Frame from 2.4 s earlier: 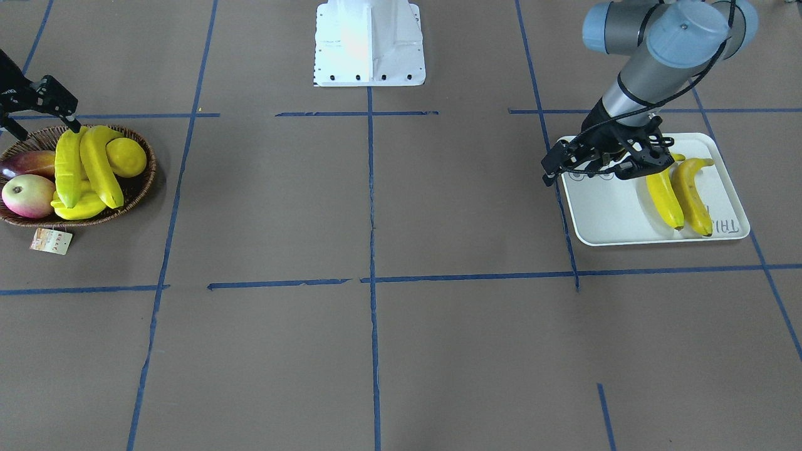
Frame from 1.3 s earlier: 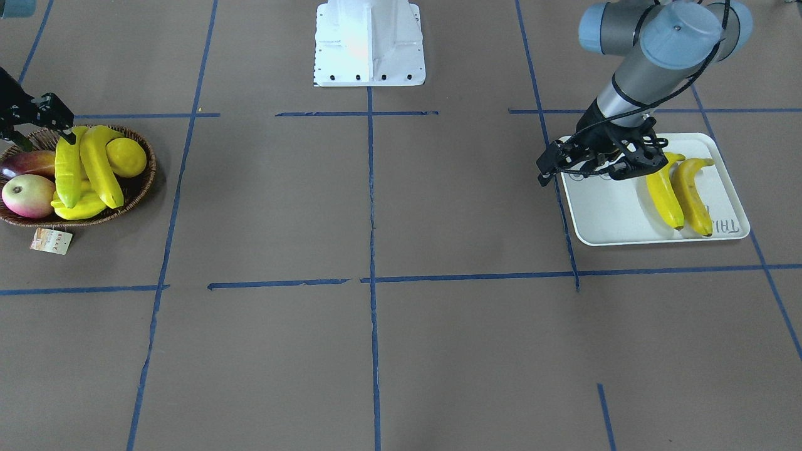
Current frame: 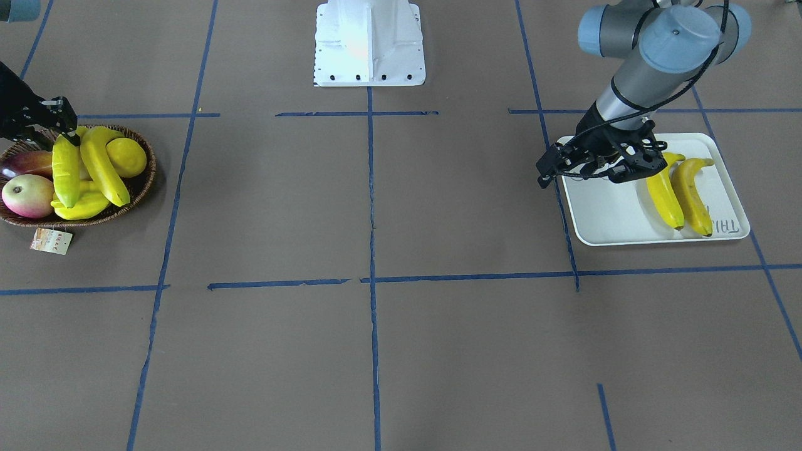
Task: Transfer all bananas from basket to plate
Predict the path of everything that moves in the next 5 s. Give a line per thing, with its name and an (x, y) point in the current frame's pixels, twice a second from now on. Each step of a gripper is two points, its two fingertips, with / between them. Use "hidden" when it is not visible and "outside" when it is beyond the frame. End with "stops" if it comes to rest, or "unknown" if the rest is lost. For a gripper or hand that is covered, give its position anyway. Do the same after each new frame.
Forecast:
greenish-yellow banana: (66, 165) (47, 152) (28, 138) (9, 124) (71, 135) (153, 136) (245, 126) (338, 116) (365, 112) (367, 111) (384, 119)
robot's left gripper: (580, 177)/(542, 184) (580, 177)/(542, 184) (580, 176)/(541, 184) (579, 175)/(540, 183) (565, 173)/(527, 181) (499, 165)/(463, 167) (433, 152)/(400, 143) (389, 129)/(354, 116) (370, 118)/(336, 105) (357, 118)/(344, 112) (365, 125)/(351, 120)
robot's right gripper: (79, 142)/(51, 148) (74, 143)/(57, 147) (53, 126)/(35, 131) (7, 104)/outside (48, 108)/(34, 118) (204, 117)/(189, 125) (335, 95)/(320, 103) (369, 80)/(354, 89) (372, 78)/(357, 87) (373, 75)/(354, 87) (377, 58)/(338, 84)

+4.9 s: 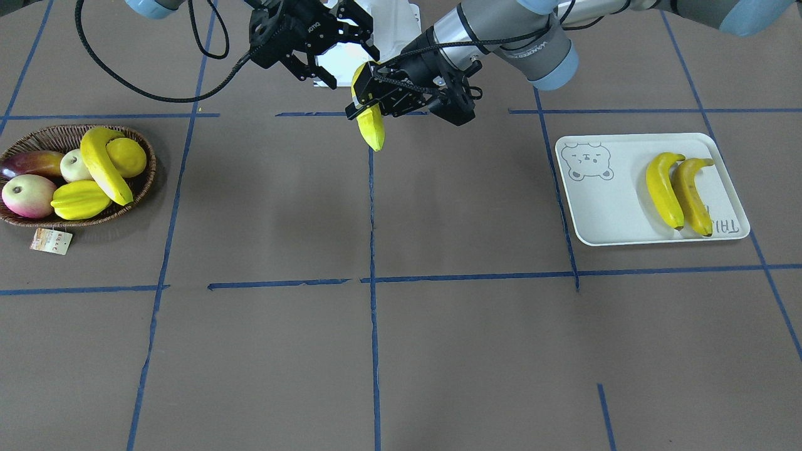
greenish-yellow banana: (368, 110) (446, 150) (522, 167) (598, 181) (644, 192) (638, 199) stops
robot's left gripper: (360, 121)/(347, 116) (434, 166)/(420, 165) (566, 193)/(553, 196) (627, 201)/(615, 207) (652, 202)/(631, 211) (654, 194)/(618, 208) (632, 180)/(595, 191) (609, 176)/(573, 185) (569, 170)/(534, 179) stops
robot's right gripper: (378, 60)/(339, 86) (362, 55)/(323, 82) (343, 61)/(303, 86) (335, 68)/(295, 91) (327, 76)/(287, 97) (286, 103)/(246, 117) (193, 119)/(149, 124) (138, 130)/(94, 141) (109, 144)/(66, 156) (108, 148)/(66, 159) (117, 145)/(76, 156)

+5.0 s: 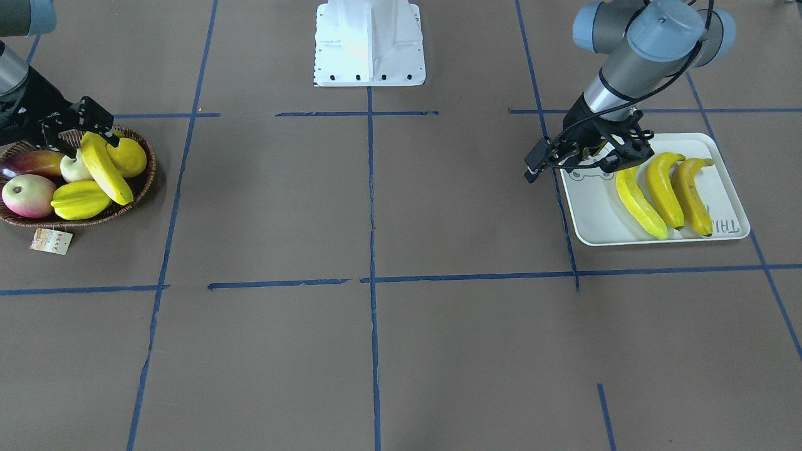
yellow banana: (103, 164) (100, 163) (119, 162) (182, 158) (245, 154) (301, 148) (340, 136) (378, 123) stops
robot's left gripper: (563, 170)/(528, 179) (563, 170)/(528, 179) (560, 170)/(525, 179) (535, 168)/(499, 175) (475, 153)/(439, 155) (435, 151)/(402, 150) (403, 149)/(369, 148) (391, 150)/(359, 149) (384, 142)/(352, 139) (378, 140)/(356, 137) (373, 139)/(360, 137)
robot's right gripper: (117, 145)/(77, 155) (114, 146)/(94, 152) (97, 141)/(81, 146) (95, 136)/(81, 143) (208, 143)/(194, 151) (320, 121)/(306, 131) (370, 103)/(356, 113) (381, 98)/(366, 109) (381, 99)/(366, 109) (381, 99)/(366, 109) (385, 83)/(350, 108)

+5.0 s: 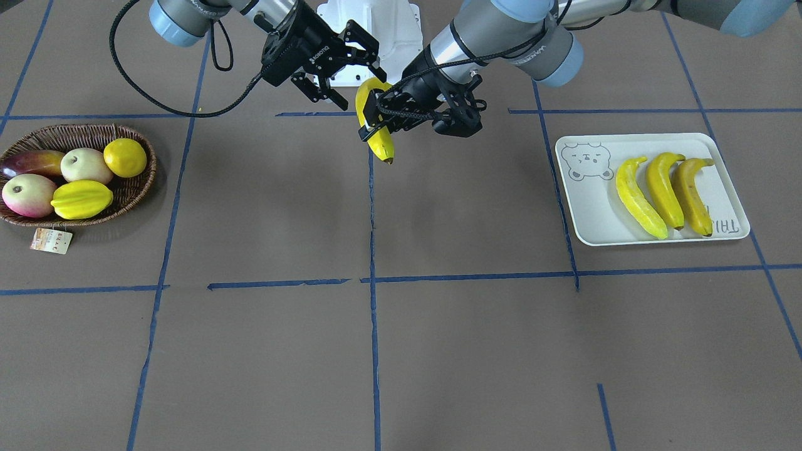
yellow banana: (375, 120) (450, 151) (538, 170) (613, 181) (603, 191) stops
robot's left gripper: (374, 139)/(361, 137) (437, 166)/(425, 167) (573, 200)/(561, 203) (618, 199)/(606, 202) (619, 195)/(595, 200) (624, 182)/(589, 187) (720, 190)/(676, 188) outside/(787, 171) outside outside outside
robot's right gripper: (385, 82)/(349, 108) (376, 69)/(339, 95) (361, 75)/(321, 98) (355, 82)/(314, 103) (343, 89)/(301, 109) (266, 127)/(217, 141) (109, 170)/(47, 186) outside outside outside outside

